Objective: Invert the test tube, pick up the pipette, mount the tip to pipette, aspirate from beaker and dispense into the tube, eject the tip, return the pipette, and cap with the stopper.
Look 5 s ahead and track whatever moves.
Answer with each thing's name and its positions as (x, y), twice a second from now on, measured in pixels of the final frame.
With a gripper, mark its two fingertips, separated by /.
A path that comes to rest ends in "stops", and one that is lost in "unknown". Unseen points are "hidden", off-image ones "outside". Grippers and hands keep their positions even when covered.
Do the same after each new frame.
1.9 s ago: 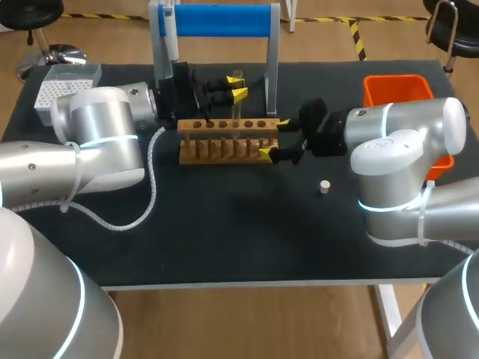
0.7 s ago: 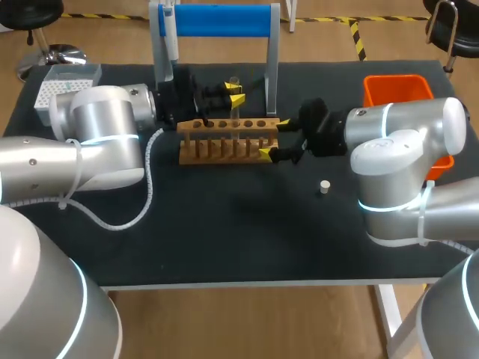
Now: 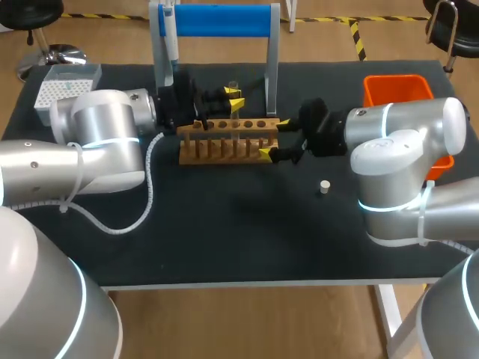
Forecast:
robot's left gripper: (242, 94)/(244, 99) (242, 91)/(247, 105) (233, 72)/(239, 97) (202, 66)/(210, 92) (197, 66)/(205, 92) (196, 66)/(204, 92) (135, 67)/(152, 87) (74, 85)/(101, 98) (43, 94)/(75, 103) (40, 96)/(72, 104) (40, 96)/(72, 104)

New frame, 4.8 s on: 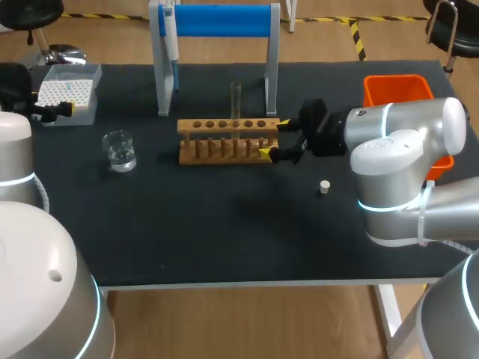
robot's left gripper: (40, 96)/(72, 104) (34, 95)/(67, 103) (28, 87)/(61, 94) (36, 80)/(67, 85) (44, 77)/(75, 82) (51, 81)/(77, 85) (55, 83)/(78, 87) (57, 83)/(78, 86) (59, 82)/(77, 85) stops

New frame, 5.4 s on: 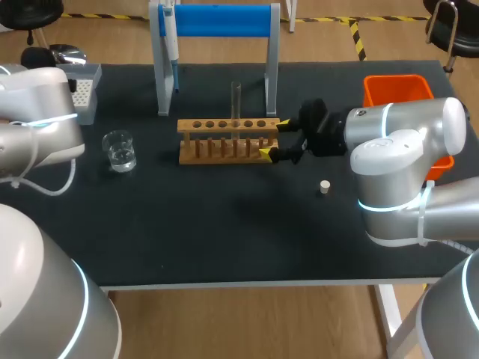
robot's left gripper: (63, 81)/(75, 82) (63, 81)/(74, 83) (64, 82)/(73, 83) (67, 82)/(70, 83) (68, 82)/(70, 83) (66, 78)/(68, 78) (64, 72)/(67, 73) (62, 66)/(65, 67) (60, 60)/(63, 60) (60, 60)/(63, 60) (76, 52)/(78, 53)

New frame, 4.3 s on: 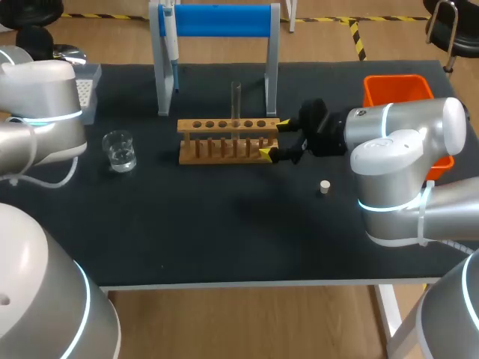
translucent blue pipette tip: hidden hidden hidden (134, 70) (136, 73) (134, 73) (149, 72) (179, 70) (204, 76) (215, 85) (216, 87)
robot's left gripper: (61, 60)/(63, 60) (61, 59)/(64, 59) (106, 49)/(108, 51) (143, 60)/(144, 62) (137, 58)/(138, 60) (135, 56)/(136, 58) (153, 58)/(153, 60) (185, 50)/(186, 52) (212, 61)/(213, 63) (222, 70)/(222, 72) (222, 70)/(223, 72)

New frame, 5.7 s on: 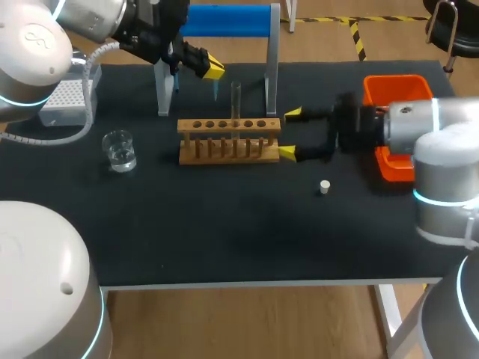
robot's right gripper: (276, 149)/(281, 120) (286, 130)/(283, 102) (255, 114)/(249, 86) (234, 101)/(229, 84) (221, 97)/(218, 84) (214, 95)/(211, 82) (207, 93)/(205, 82) (204, 92)/(203, 84) (203, 88)/(202, 86) (203, 92)/(201, 81) (201, 87)/(201, 85)

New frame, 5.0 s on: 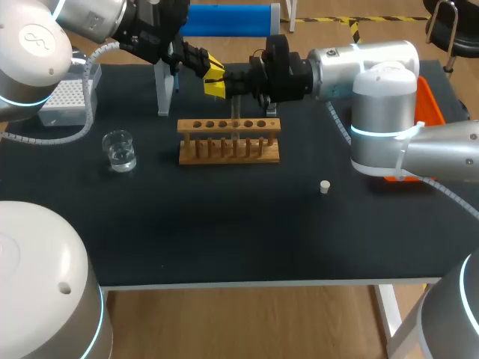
translucent blue pipette tip: (216, 87) (228, 93) (275, 113) (326, 131) (348, 141) (351, 144) stops
robot's left gripper: (222, 70)/(223, 72) (221, 62)/(225, 80) (220, 58)/(226, 85) (220, 58)/(226, 85) (220, 58)/(226, 85) (220, 58)/(226, 85) (220, 58)/(226, 85) (204, 55)/(213, 79) (163, 54)/(183, 73) (149, 51)/(179, 65) (149, 45)/(184, 55)
robot's right gripper: (201, 87)/(201, 85) (212, 94)/(212, 93) (264, 121)/(264, 119) (314, 135)/(314, 133) (336, 144)/(335, 142) stops

